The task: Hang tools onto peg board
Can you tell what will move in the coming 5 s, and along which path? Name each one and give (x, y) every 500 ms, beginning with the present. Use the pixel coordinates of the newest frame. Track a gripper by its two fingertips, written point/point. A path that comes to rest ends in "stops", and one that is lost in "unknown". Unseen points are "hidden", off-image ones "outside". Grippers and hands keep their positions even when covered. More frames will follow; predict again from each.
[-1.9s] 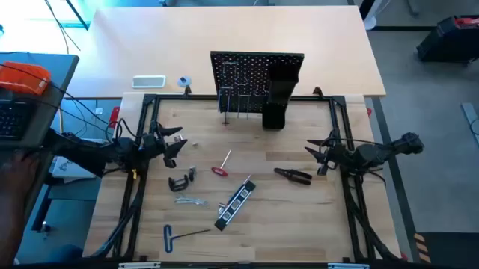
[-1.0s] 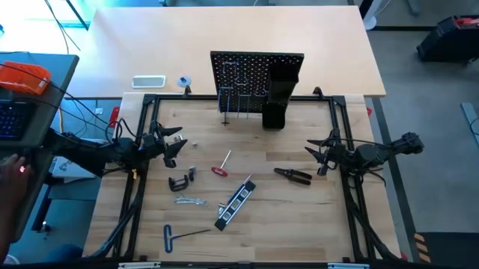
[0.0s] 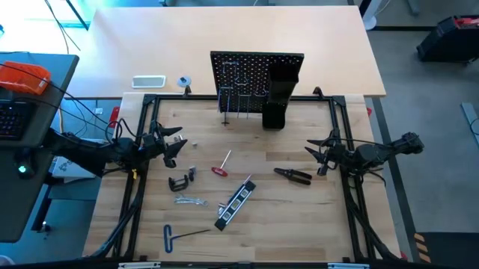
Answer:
robot's left gripper: (183, 129)/(187, 140) (183, 129)/(187, 140) (183, 129)/(187, 140) (183, 129)/(187, 140) (183, 129)/(187, 140) (183, 129)/(187, 140) (186, 137)/(188, 150) (165, 129)/(163, 143) (156, 113)/(155, 130) (181, 116)/(183, 131) (201, 142)/(203, 154)

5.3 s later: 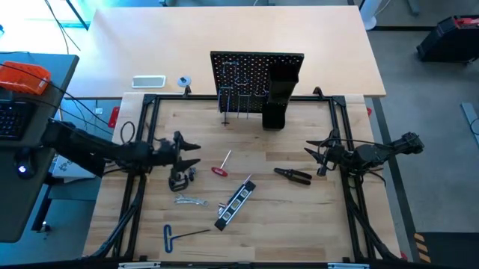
robot's left gripper: (201, 147)/(200, 159) (207, 137)/(209, 150) (203, 122)/(208, 131) (194, 128)/(199, 136) (191, 139)/(195, 148) (193, 138)/(195, 148) (195, 145)/(196, 149) (201, 144)/(201, 146) (232, 141)/(233, 143) (259, 147)/(259, 149) (275, 137)/(275, 139)

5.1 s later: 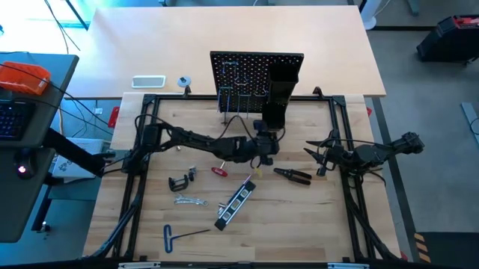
small metal socket: hidden hidden hidden hidden (275, 169) (278, 166) (280, 164) (281, 165) (280, 163) (276, 159) (273, 153)
robot's left gripper: (276, 133)/(277, 135) (273, 138)/(273, 140) (273, 154)/(273, 157) (274, 169)/(274, 172) (275, 170)/(275, 172) (277, 163)/(278, 165) (278, 161)/(279, 163) (277, 161)/(277, 162) (277, 159)/(277, 160) (276, 158)/(276, 160) (267, 152)/(268, 156)
robot's right gripper: (304, 148)/(306, 143) (304, 148)/(306, 143) (304, 149)/(306, 143) (304, 149)/(306, 144) (300, 166)/(300, 159) (285, 174)/(285, 162) (268, 169)/(268, 160) (269, 167)/(269, 162) (270, 164)/(270, 160) (270, 161)/(271, 157) (273, 156)/(275, 152)

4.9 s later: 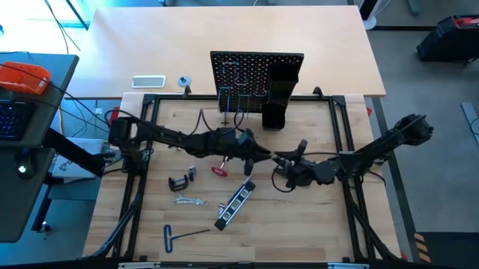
small metal socket: (273, 155) (273, 142) (273, 128) (273, 122) (274, 120) hidden (274, 124) stops
black and silver spirit level: (235, 205) (235, 205) (235, 205) (235, 205) (235, 205) (235, 205) (235, 205) (235, 205) (245, 199) (246, 193) (247, 186)
slim black screwdriver: (239, 190) (239, 190) (239, 190) (239, 190) (239, 190) (239, 190) (239, 190) (239, 190) (232, 176) hidden hidden
robot's left gripper: (270, 153)/(271, 157) (253, 156)/(254, 161) (245, 167)/(245, 171) (240, 169)/(240, 173) (240, 169)/(240, 174) (240, 176)/(239, 181) (237, 188)/(238, 198) (234, 199)/(236, 210) (240, 191)/(243, 202) (244, 178)/(246, 187) (248, 173)/(249, 183)
robot's right gripper: (273, 158)/(274, 154) (271, 144)/(273, 140) (269, 127)/(270, 123) (268, 120)/(270, 116) (266, 121)/(269, 115) (264, 126)/(267, 117) (259, 144)/(260, 134) (257, 162)/(257, 152) (258, 165)/(258, 155) (267, 172)/(267, 163) (294, 174)/(295, 165)

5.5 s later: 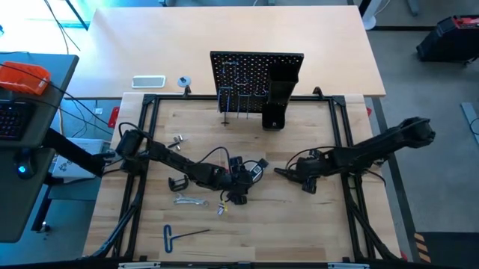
black pliers: (294, 176) (293, 176) (291, 173) (282, 161) (274, 149) (264, 135) (248, 114) (235, 98) (227, 95) stops
robot's left gripper: (252, 173)/(253, 183) (256, 170)/(258, 180) (265, 170)/(267, 179) (267, 159)/(270, 169) (233, 124)/(239, 135) (196, 104)/(203, 113) (209, 97)/(215, 107) (209, 101)/(215, 111) (210, 99)/(215, 108) (222, 101)/(226, 110) (229, 98)/(233, 106)
robot's right gripper: (301, 178)/(303, 170) (301, 177)/(301, 175) (298, 175)/(298, 173) (298, 171)/(298, 169) (289, 157)/(290, 155) (271, 135)/(272, 133) (256, 114)/(258, 112) (241, 94)/(243, 92) (235, 96)/(237, 94) stops

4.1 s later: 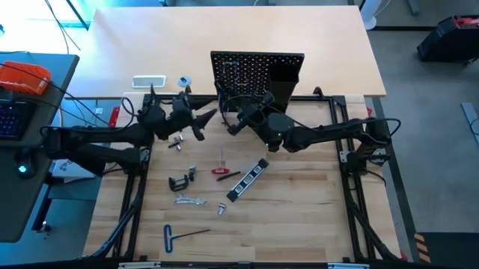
black pliers: (226, 96) (226, 96) (225, 96) (225, 97) (224, 99) (224, 93) (224, 88) (224, 86) (223, 83) (223, 79) (226, 77)
robot's left gripper: (213, 100)/(218, 109) (225, 101)/(229, 109) (230, 100)/(233, 106) (232, 104)/(233, 105) (226, 98)/(226, 99) (222, 89)/(222, 90) (227, 89)/(227, 90) (226, 87)/(226, 88) (225, 85)/(225, 86) (223, 80)/(223, 81) (227, 79)/(227, 80)
robot's right gripper: (234, 97)/(236, 95) (234, 97)/(236, 96) (234, 98)/(236, 97) (235, 103)/(238, 100) (240, 108)/(246, 103) (243, 127)/(248, 121) (245, 129)/(250, 123) stops

